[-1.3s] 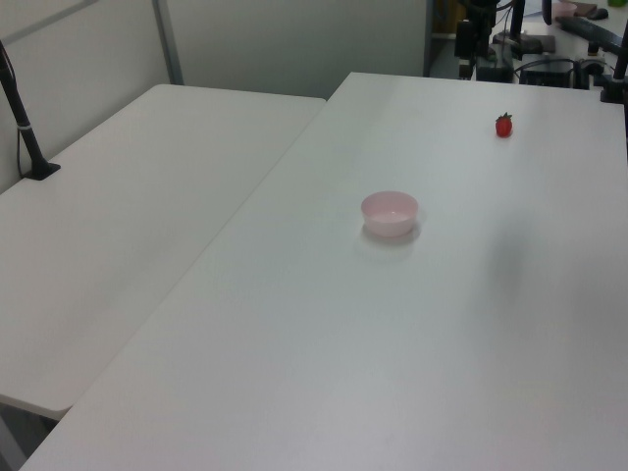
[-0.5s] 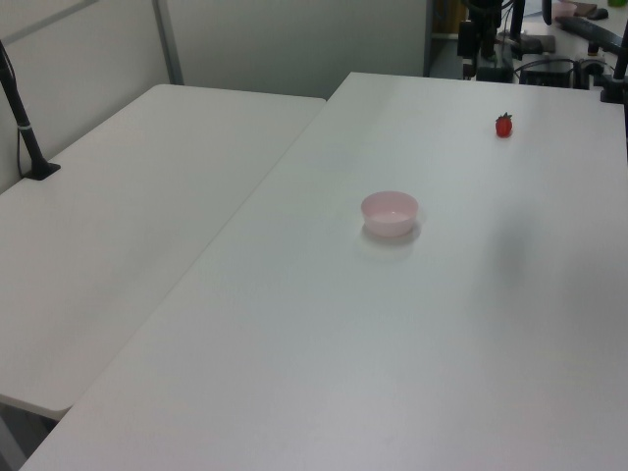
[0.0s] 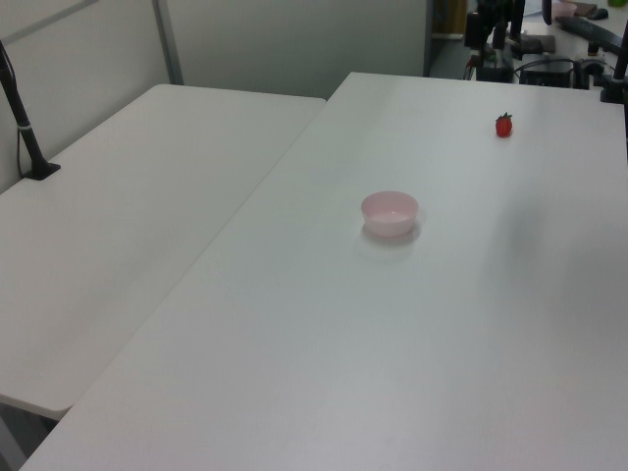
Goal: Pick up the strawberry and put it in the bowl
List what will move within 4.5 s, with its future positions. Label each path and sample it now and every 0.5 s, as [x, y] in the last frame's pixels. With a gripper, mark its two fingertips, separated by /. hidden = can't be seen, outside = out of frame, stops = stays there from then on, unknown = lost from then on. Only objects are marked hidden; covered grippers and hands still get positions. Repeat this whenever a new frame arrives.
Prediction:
red strawberry: [503, 126] [503, 126] [503, 126] [503, 126] [503, 126] [488, 125] [452, 132] [402, 168] [391, 218] [394, 217]
gripper: [499, 49]/[479, 67] [512, 60]/[486, 74] [525, 83]/[495, 93] [525, 108]/[493, 115] [518, 123]/[490, 127] [509, 127]/[493, 130] [458, 129]/[442, 134] [407, 166]/[389, 174] [404, 159]/[371, 173] [446, 89]/[428, 109]

